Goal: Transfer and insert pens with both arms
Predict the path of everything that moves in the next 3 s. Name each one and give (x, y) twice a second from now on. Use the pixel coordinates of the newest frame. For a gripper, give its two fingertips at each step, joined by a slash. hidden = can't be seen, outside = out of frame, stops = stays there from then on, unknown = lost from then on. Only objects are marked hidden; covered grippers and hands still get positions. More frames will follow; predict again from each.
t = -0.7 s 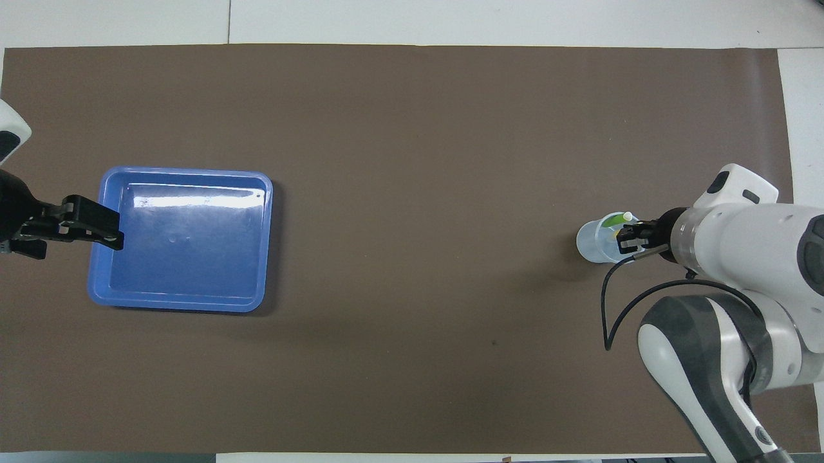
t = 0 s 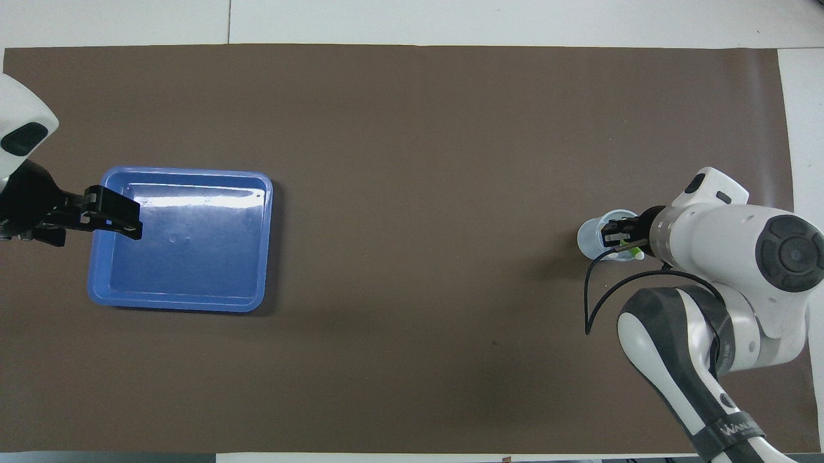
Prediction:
robot's right gripper: (620, 226)/(611, 228) (620, 226)/(610, 228) (633, 224)/(599, 231) (650, 211)/(598, 221) (690, 193)/(629, 202) (749, 181)/(678, 186) (757, 192)/(684, 193)

